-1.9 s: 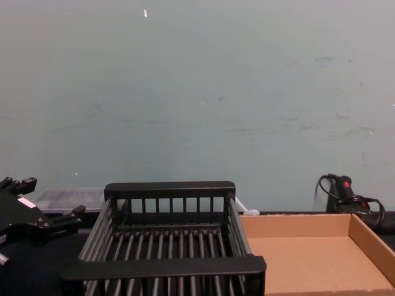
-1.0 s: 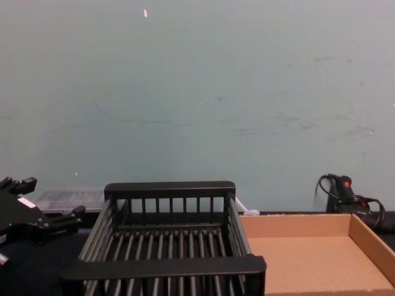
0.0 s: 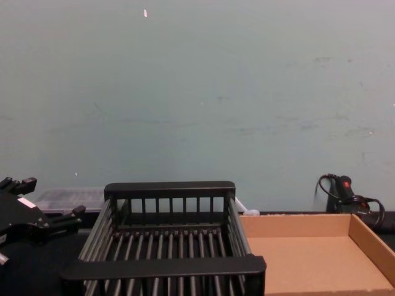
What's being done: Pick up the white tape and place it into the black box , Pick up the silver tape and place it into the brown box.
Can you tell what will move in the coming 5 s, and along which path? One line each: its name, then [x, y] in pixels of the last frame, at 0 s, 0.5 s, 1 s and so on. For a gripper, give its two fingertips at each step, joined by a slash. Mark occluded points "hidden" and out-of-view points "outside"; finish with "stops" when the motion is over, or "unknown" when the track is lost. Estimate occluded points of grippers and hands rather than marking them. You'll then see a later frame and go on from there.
silver tape roll: hidden hidden [384, 258] [368, 256] [370, 277] [373, 276] stops
right gripper: outside outside outside [373, 236]/[382, 231] [370, 237]/[386, 229] [361, 241]/[393, 226] [358, 240]/[394, 224] [349, 269]/[385, 242] [342, 286]/[373, 271] outside outside

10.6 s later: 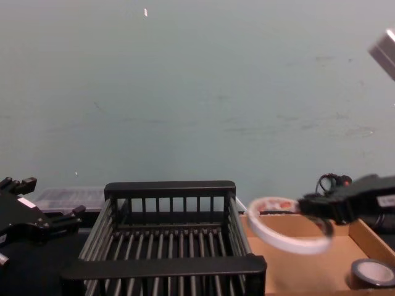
white tape roll: [290, 226] [260, 216] [230, 207] [205, 212] [201, 263] [201, 267] stops
right gripper: [299, 207]/[305, 200] [269, 197]/[276, 191] [240, 188]/[246, 182] [215, 181]/[224, 174] [208, 185]/[228, 170] [205, 189]/[238, 165] [229, 178]/[267, 154] [297, 177]/[342, 151] [344, 202]/[390, 175] [354, 215]/[392, 191] [363, 227]/[394, 207]

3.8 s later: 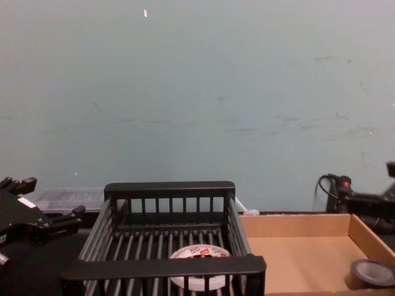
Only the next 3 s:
right gripper: [341, 197]/[389, 169] [350, 210]/[391, 185] [360, 222]/[393, 200] [367, 232]/[394, 213] stops

